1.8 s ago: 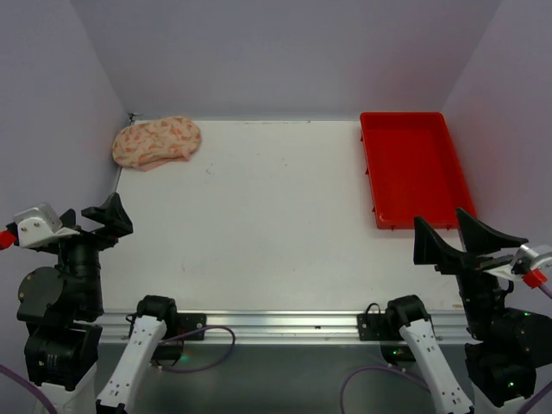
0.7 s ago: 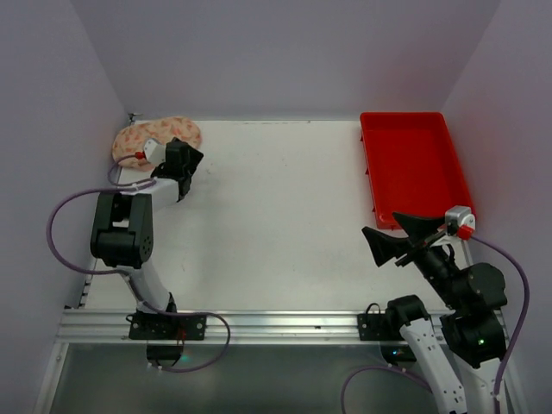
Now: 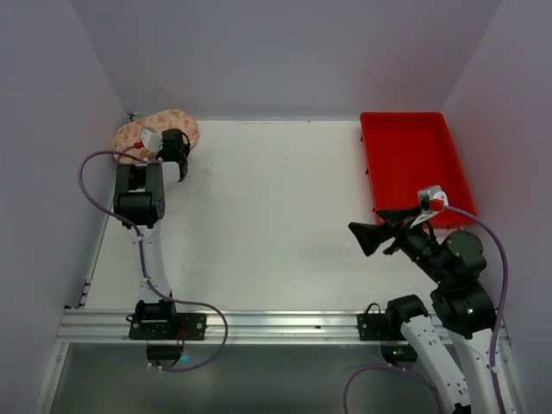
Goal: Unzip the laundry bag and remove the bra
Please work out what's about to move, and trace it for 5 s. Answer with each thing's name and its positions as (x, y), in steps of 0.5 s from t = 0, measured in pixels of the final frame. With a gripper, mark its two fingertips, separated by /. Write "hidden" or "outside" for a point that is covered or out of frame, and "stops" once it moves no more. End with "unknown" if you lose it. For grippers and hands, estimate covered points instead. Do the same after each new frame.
peach patterned laundry bag: (156, 137) (243, 166) (278, 208) (307, 240) (308, 230) (309, 225) (309, 225) (313, 224) stops
robot's left gripper: (181, 147)/(181, 147) (247, 184)/(247, 184) (222, 231)/(246, 225) (244, 248)/(266, 245) (246, 219)/(269, 215) (252, 247)/(270, 253) (267, 245)/(280, 252) (276, 247)/(280, 249) (281, 247)/(286, 251) stops
robot's right gripper: (351, 222)/(376, 210) (340, 223)/(363, 214) (327, 230)/(349, 224) (305, 241)/(327, 242) (291, 218)/(314, 220) (298, 222)/(322, 220) (296, 226)/(320, 223) (295, 227)/(319, 225) (294, 227)/(318, 225) (292, 231)/(315, 231) (288, 228)/(310, 229)

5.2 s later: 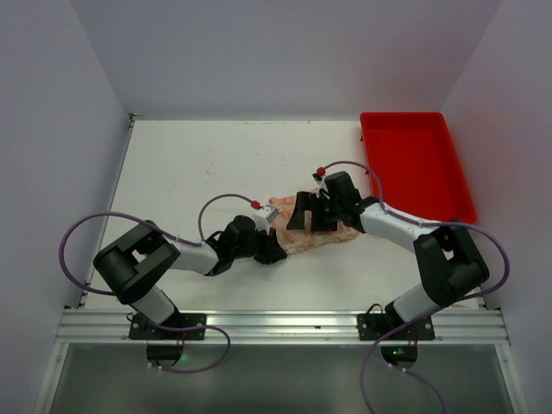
peach patterned laundry bag: (312, 221) (311, 219) (311, 216) (309, 216) (305, 213) (302, 207) (298, 204) (299, 203) (299, 201) (298, 203) (295, 205)
robot's left gripper: (285, 253)/(287, 254) (287, 252)/(287, 252) (287, 248)/(287, 248) (287, 247)/(287, 247) (270, 241)/(270, 241) (258, 238)/(258, 238) (245, 238)/(265, 241) (243, 237)/(262, 239) (246, 237)/(263, 241) (247, 229)/(262, 234) (254, 230)/(264, 238)
robot's right gripper: (287, 227)/(310, 229) (289, 225)/(311, 228) (307, 239)/(324, 254) (301, 231)/(311, 247) (307, 226)/(307, 226) (298, 210)/(310, 218) (294, 224)/(313, 234) (286, 224)/(301, 240) (287, 223)/(287, 223) (285, 213)/(285, 213) (283, 216)/(284, 216)

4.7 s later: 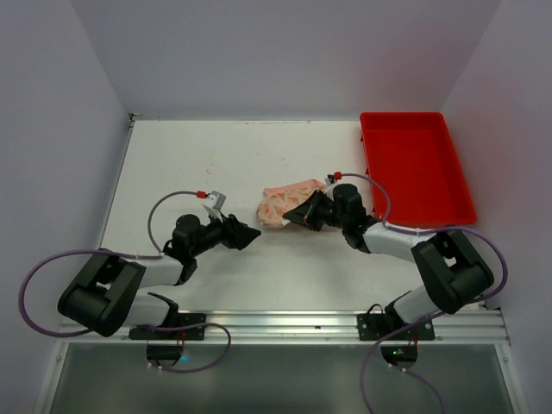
peach patterned laundry bag: (297, 204) (294, 206) (292, 208) (291, 209) (290, 207) (295, 213) (306, 211) (308, 205) (291, 202) (275, 200) (280, 199)
robot's left gripper: (248, 225)/(260, 231) (256, 230)/(266, 238) (260, 226)/(267, 232) (263, 228)/(263, 228) (249, 222)/(249, 222) (262, 240)/(262, 240) (280, 237)/(280, 237) (281, 226)/(281, 226) (274, 235)/(274, 235) (257, 230)/(257, 230) (254, 226)/(254, 226)
robot's right gripper: (284, 216)/(285, 216) (282, 216)/(283, 216) (281, 216)/(281, 216) (281, 215)/(282, 215) (294, 219)/(294, 219) (286, 219)/(304, 227) (289, 233)/(305, 248) (284, 233)/(297, 253) (286, 218)/(296, 236) (298, 213)/(299, 213) (298, 208)/(306, 214)

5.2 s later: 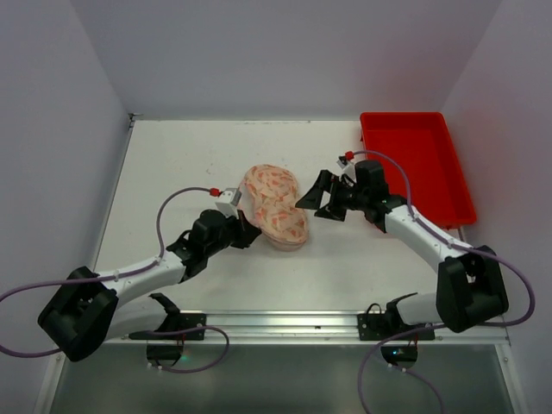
peach patterned laundry bag: (275, 207) (279, 204) (275, 198) (266, 208) (266, 218) (277, 235) (283, 240) (286, 238) (293, 238) (292, 242) (298, 237)
robot's left gripper: (260, 230)/(260, 230) (269, 217)/(269, 217) (266, 218)/(266, 218) (261, 214)/(261, 214) (231, 199)/(231, 199) (237, 215)/(237, 215) (248, 229)/(248, 229) (247, 228)/(247, 228) (241, 214)/(241, 214) (240, 234)/(240, 234) (249, 234)/(249, 234)
robot's right gripper: (296, 205)/(314, 214) (286, 229)/(311, 215) (271, 242)/(290, 217) (281, 218)/(281, 218) (296, 228)/(297, 228) (269, 242)/(289, 215) (250, 251)/(267, 225) (262, 234)/(262, 234) (277, 236)/(277, 236) (272, 260)/(289, 235) (245, 259)/(261, 232)

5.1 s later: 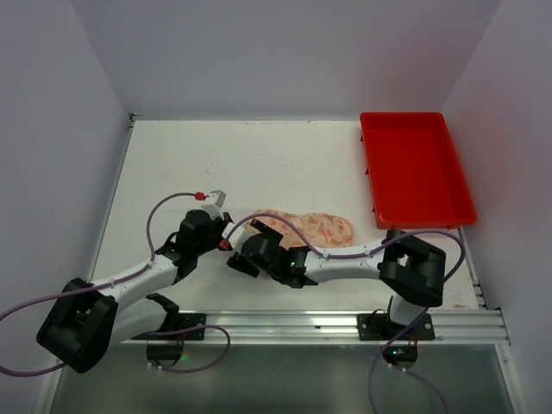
peach patterned laundry bag: (299, 235) (305, 235) (307, 245) (301, 253) (268, 251) (249, 248) (248, 248) (250, 243) (257, 233) (262, 227) (262, 227)
robot's left gripper: (248, 234)/(248, 234) (249, 232)/(249, 232) (258, 228)/(258, 228) (222, 213)/(242, 208) (158, 207)/(184, 190) (172, 224)/(199, 212) (167, 220)/(194, 208) (163, 219)/(192, 208) (173, 217)/(201, 210) (167, 215)/(196, 208) (153, 217)/(183, 206)
robot's right gripper: (247, 256)/(261, 232) (266, 240)/(267, 240) (272, 244)/(272, 243) (256, 249)/(257, 248) (200, 227)/(220, 211) (240, 256)/(255, 234) (232, 262)/(241, 246) (238, 236)/(239, 235) (279, 191)/(292, 185) (283, 190)/(310, 174) (235, 273)/(250, 246)

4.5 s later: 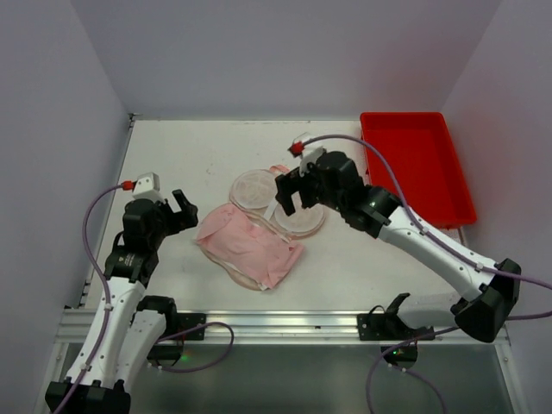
pink bra: (249, 245) (249, 245) (249, 245) (249, 241) (248, 236) (292, 182) (375, 150) (405, 136) (418, 106) (405, 167) (403, 172)
robot's left gripper: (166, 215)/(195, 207) (153, 217)/(182, 206) (150, 217)/(180, 206) (150, 217)/(180, 206) (149, 217)/(179, 206) (149, 217)/(179, 206) (151, 218)/(180, 206) stops
robot's right gripper: (276, 197)/(303, 179) (234, 273)/(248, 245) (225, 257)/(240, 231) (236, 249)/(240, 243) (240, 234)/(240, 234) (297, 160)/(297, 160) (403, 113)/(403, 113) (410, 117)/(410, 116) (413, 103)/(413, 103) (407, 141)/(407, 141) (386, 139)/(415, 135)

